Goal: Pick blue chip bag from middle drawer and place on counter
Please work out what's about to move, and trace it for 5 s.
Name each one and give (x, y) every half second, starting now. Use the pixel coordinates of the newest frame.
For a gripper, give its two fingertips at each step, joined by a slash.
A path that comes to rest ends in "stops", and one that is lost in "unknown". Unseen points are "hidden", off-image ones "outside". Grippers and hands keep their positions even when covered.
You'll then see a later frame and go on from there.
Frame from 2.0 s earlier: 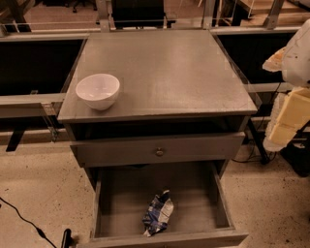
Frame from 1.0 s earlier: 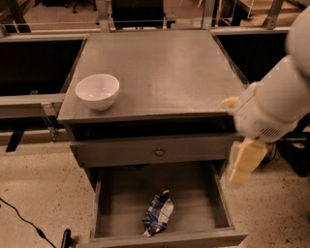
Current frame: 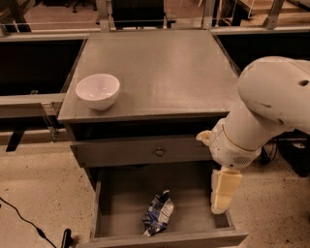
robot gripper with yellow fingers: (197, 138)/(217, 212) (190, 142)/(219, 216) (187, 141)/(220, 215) (183, 148)/(213, 219) (178, 155)/(206, 223) (175, 163)/(200, 227) (173, 171)/(198, 231) (177, 178)/(196, 236) (178, 181)/(191, 237) (174, 183)/(183, 231) (170, 184)/(177, 225)

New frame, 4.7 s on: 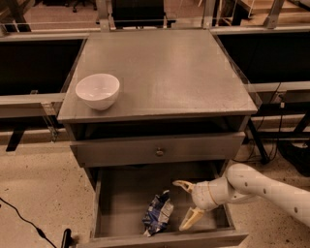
blue chip bag: (158, 214) (158, 214) (158, 214) (157, 215) (153, 214) (158, 202) (167, 185) (171, 165) (176, 143) (180, 116) (180, 102)
robot gripper with yellow fingers: (173, 183)/(181, 230) (169, 184)/(175, 223) (165, 190)/(168, 214) (160, 197)/(161, 206) (155, 198)/(156, 204) (162, 181)/(163, 188) (174, 162)/(175, 169) (178, 140)/(180, 148) (179, 115)/(182, 124) (183, 87)/(186, 98) (184, 71)/(187, 82)

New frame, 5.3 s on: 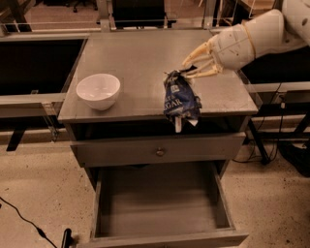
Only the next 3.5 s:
blue chip bag: (182, 98) (183, 87) (185, 75) (185, 70) (181, 78) stops
robot gripper with yellow fingers: (183, 65)/(186, 76) (188, 55)/(189, 65) (192, 45)/(192, 55) (195, 42)/(193, 51) (192, 53)/(190, 60) (196, 47)/(191, 68) (205, 26)/(192, 90) (214, 19)/(204, 85)

